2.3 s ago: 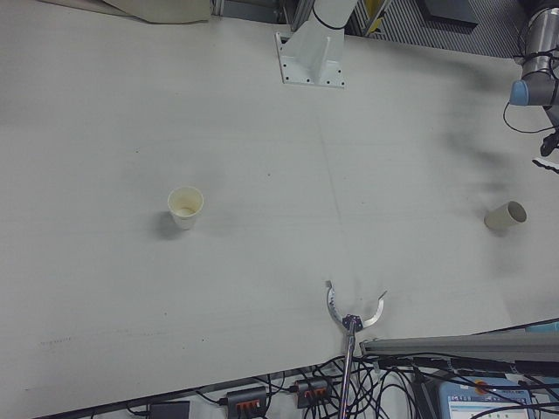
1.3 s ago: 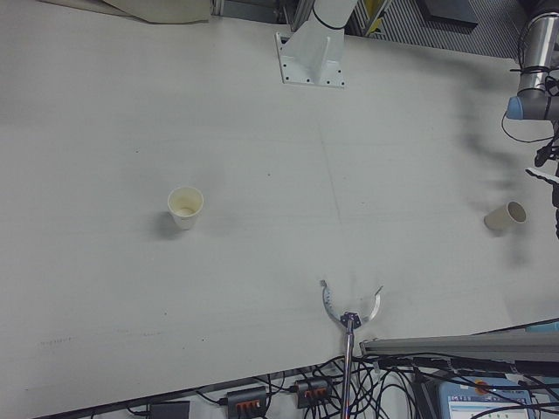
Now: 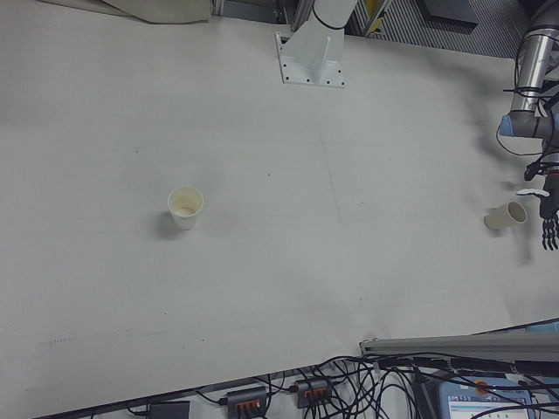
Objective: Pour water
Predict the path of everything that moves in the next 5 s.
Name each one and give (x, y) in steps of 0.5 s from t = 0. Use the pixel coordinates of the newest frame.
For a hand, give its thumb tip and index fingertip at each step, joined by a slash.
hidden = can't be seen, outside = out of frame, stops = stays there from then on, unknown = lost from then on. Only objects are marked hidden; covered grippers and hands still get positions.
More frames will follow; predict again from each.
right robot hand: (517, 194)/(556, 247) (512, 197)/(549, 247) (506, 200)/(541, 247) (501, 202)/(534, 247) (501, 203)/(533, 247) (502, 202)/(531, 246) (498, 202)/(525, 246) (498, 203)/(518, 245) (498, 204)/(511, 245) (497, 205)/(505, 239) (495, 206)/(500, 230)

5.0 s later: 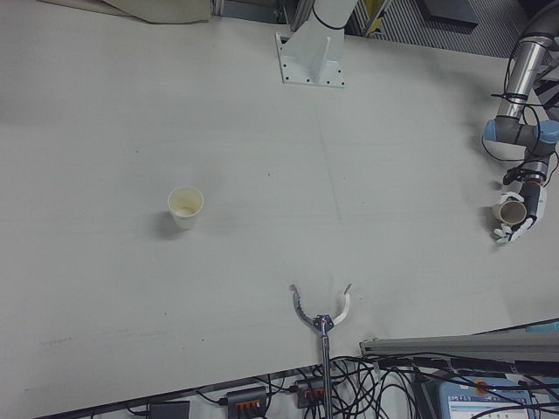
beige paper cup: (509, 211) (525, 208) (542, 204) (548, 200) (554, 196) (557, 192) (557, 191) (556, 189) stops
left robot hand: outside outside outside outside outside outside outside (153, 184)/(110, 272) (164, 180)/(126, 263) (176, 176)/(143, 254) (188, 174)/(159, 249)
right robot hand: (495, 206)/(500, 230) (518, 200)/(520, 227) (540, 194)/(539, 225) outside outside outside outside outside outside outside outside

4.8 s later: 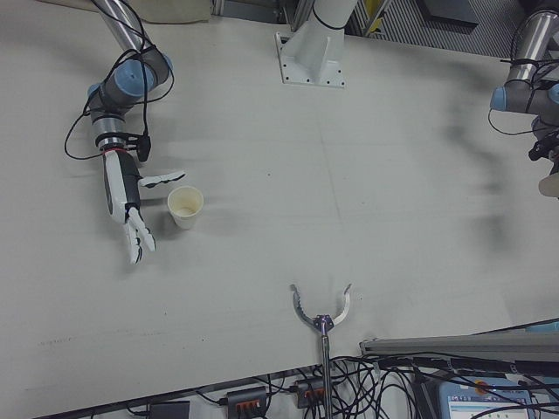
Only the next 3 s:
cream paper cup: (185, 207) (186, 206) (188, 206) (188, 204) (188, 202) (189, 200) (164, 193)
beige paper cup: (557, 186) (557, 186) (557, 185) (557, 184) (557, 183) (556, 183) (523, 185)
left robot hand: (183, 174)/(153, 249) (196, 175)/(169, 249) (208, 176)/(186, 249) (210, 179)/(189, 240) (210, 182)/(189, 231) (210, 185)/(190, 221) (191, 179)/(165, 218)

